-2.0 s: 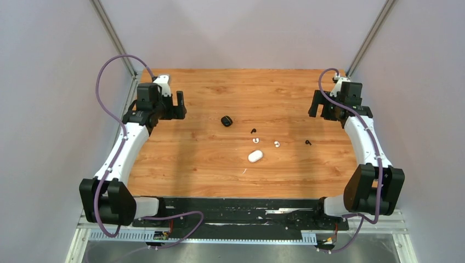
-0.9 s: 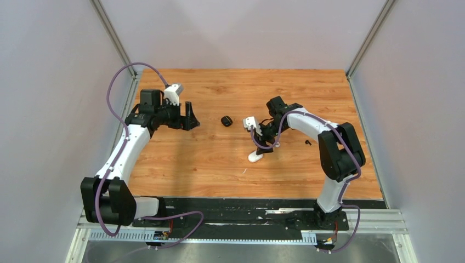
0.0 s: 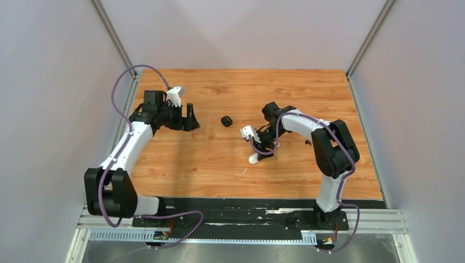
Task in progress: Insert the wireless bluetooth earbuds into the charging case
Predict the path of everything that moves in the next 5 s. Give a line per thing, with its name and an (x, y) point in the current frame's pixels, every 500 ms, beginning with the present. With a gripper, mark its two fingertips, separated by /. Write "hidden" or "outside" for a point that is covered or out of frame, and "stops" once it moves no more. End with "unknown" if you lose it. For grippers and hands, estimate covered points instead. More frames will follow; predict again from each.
white charging case: (255, 158) (254, 153) (251, 97) (241, 99) (237, 100) (237, 99) (236, 99) (238, 97) stops
robot's left gripper: (184, 124)/(199, 126) (190, 119)/(203, 120) (228, 79)/(233, 94) (233, 91)/(234, 106) (236, 99)/(236, 106) (236, 100)/(237, 105) (236, 100)/(236, 105) (236, 98)/(236, 103) stops
robot's right gripper: (258, 160)/(254, 151) (257, 155)/(257, 152) (254, 101)/(255, 96) (243, 104)/(243, 99) (239, 103)/(239, 98) (239, 105)/(239, 100) (242, 102)/(243, 93) (247, 92)/(249, 84) (247, 94)/(249, 86) (247, 95)/(248, 91) (247, 93)/(247, 92)

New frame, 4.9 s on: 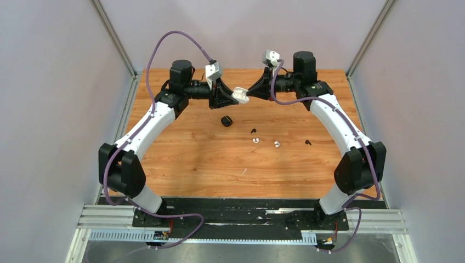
white charging case: (240, 95) (243, 107) (237, 111) (233, 112) (231, 112) (231, 112) (231, 112) (229, 112) stops
robot's left gripper: (238, 98)/(238, 102) (226, 86)/(230, 96) (228, 100)/(231, 102) (229, 103)/(233, 104) (231, 104)/(234, 105) (231, 105)/(233, 106) (232, 106)/(233, 107) (229, 105)/(230, 106) (226, 109)/(226, 109) stops
robot's right gripper: (246, 93)/(247, 93) (249, 102)/(249, 101) (240, 106)/(240, 105) (237, 106)/(237, 105) (236, 106)/(236, 105) (236, 107)/(236, 105) (236, 107)/(236, 106) (238, 106)/(238, 100) (269, 119)/(272, 115) (269, 130)/(273, 128) (276, 133)/(280, 131)

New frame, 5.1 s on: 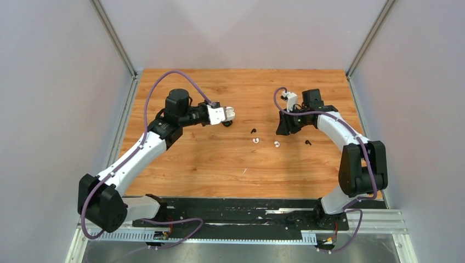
white earbud: (277, 144) (277, 144) (276, 144) (276, 144) (274, 141) (262, 109) hidden hidden hidden hidden hidden
robot's left gripper: (226, 109)/(226, 109) (225, 104)/(225, 104) (225, 105)/(225, 105) (224, 104)/(224, 104) (224, 104)/(224, 104) (233, 110)/(233, 110) (239, 110)/(239, 110) stops
robot's right gripper: (276, 133)/(281, 131) (278, 141)/(284, 139) (278, 144)/(283, 143) (273, 145)/(278, 144) (275, 143)/(275, 143) (264, 111)/(264, 110) (246, 117)/(245, 116) stops

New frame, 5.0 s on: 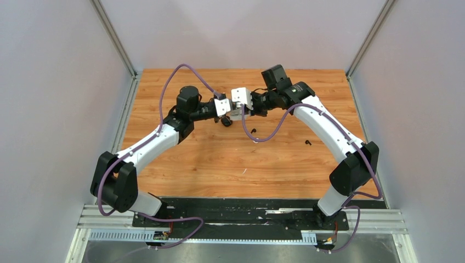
white charging case: (235, 114) (235, 118) (235, 123) (228, 133) (227, 134) (227, 134) (227, 134) (227, 133) (225, 127) (221, 119) (224, 114)
white earbud: hidden hidden hidden (250, 167) (255, 183) stops
robot's left gripper: (239, 107)/(239, 107) (240, 107)/(240, 107) (240, 107)/(240, 107) (240, 105)/(240, 105) (209, 101)/(216, 107) (198, 128)/(208, 123) (216, 138)/(222, 132) (224, 139)/(227, 136) (221, 132)/(221, 132) (217, 120)/(217, 120) (223, 105)/(223, 105)
robot's right gripper: (243, 114)/(243, 113) (243, 114)/(243, 113) (243, 116)/(243, 113) (243, 114)/(243, 110) (252, 120)/(254, 116) (233, 131)/(234, 127) (230, 132)/(233, 128) (231, 134)/(233, 130) (233, 125)/(236, 121) (241, 117)/(246, 112) (232, 102)/(237, 100)

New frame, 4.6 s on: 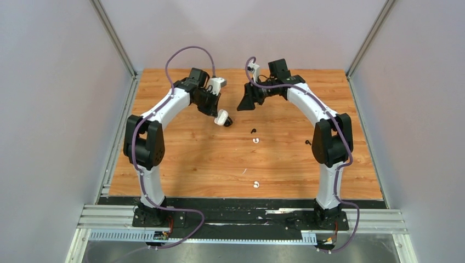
white charging case: (221, 118) (225, 113) (229, 112) (236, 126) (240, 137) (240, 137) (240, 137) (237, 137) (236, 127) (236, 113) (232, 114)
robot's left gripper: (218, 116)/(218, 116) (223, 105)/(223, 105) (225, 99)/(225, 99) (220, 104)/(223, 106) (201, 113)/(213, 113) (204, 117)/(215, 117) (201, 118)/(213, 116) (201, 123)/(213, 120) (209, 123)/(217, 127) (225, 110)/(227, 122) (232, 110)/(233, 121)
robot's right gripper: (237, 109)/(243, 104) (231, 102)/(237, 102) (232, 104)/(236, 105) (237, 114)/(239, 113) (245, 131)/(247, 123) (241, 130)/(242, 122) (238, 135)/(247, 133) (236, 142)/(241, 141) (239, 138)/(240, 135) (241, 120)/(240, 116) (238, 120)/(237, 115)

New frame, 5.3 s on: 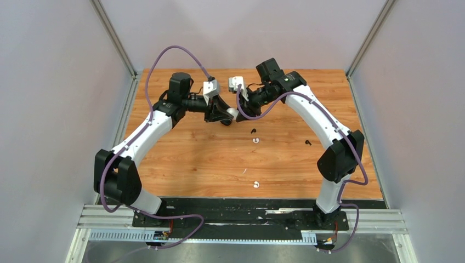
white charging case: (232, 114) (233, 112) (235, 106) (236, 108) (237, 112) (237, 108) (237, 107) (238, 107) (238, 107) (239, 109) (232, 115)
robot's left gripper: (233, 112)/(234, 117) (233, 113)/(233, 115) (234, 108)/(234, 111) (234, 112)/(234, 115) (235, 113)/(235, 116) (237, 109)/(237, 112) (236, 107)/(237, 110) (236, 110)/(236, 113) (237, 109)/(237, 112) (225, 86)/(229, 92) (227, 100)/(231, 101)
robot's right gripper: (237, 120)/(237, 116) (238, 117)/(238, 113) (240, 111)/(240, 107) (246, 102)/(247, 99) (245, 105)/(246, 98) (239, 112)/(239, 106) (239, 109)/(239, 105) (243, 105)/(244, 101) (244, 105)/(244, 104) (244, 107)/(244, 106) (236, 110)/(236, 109)

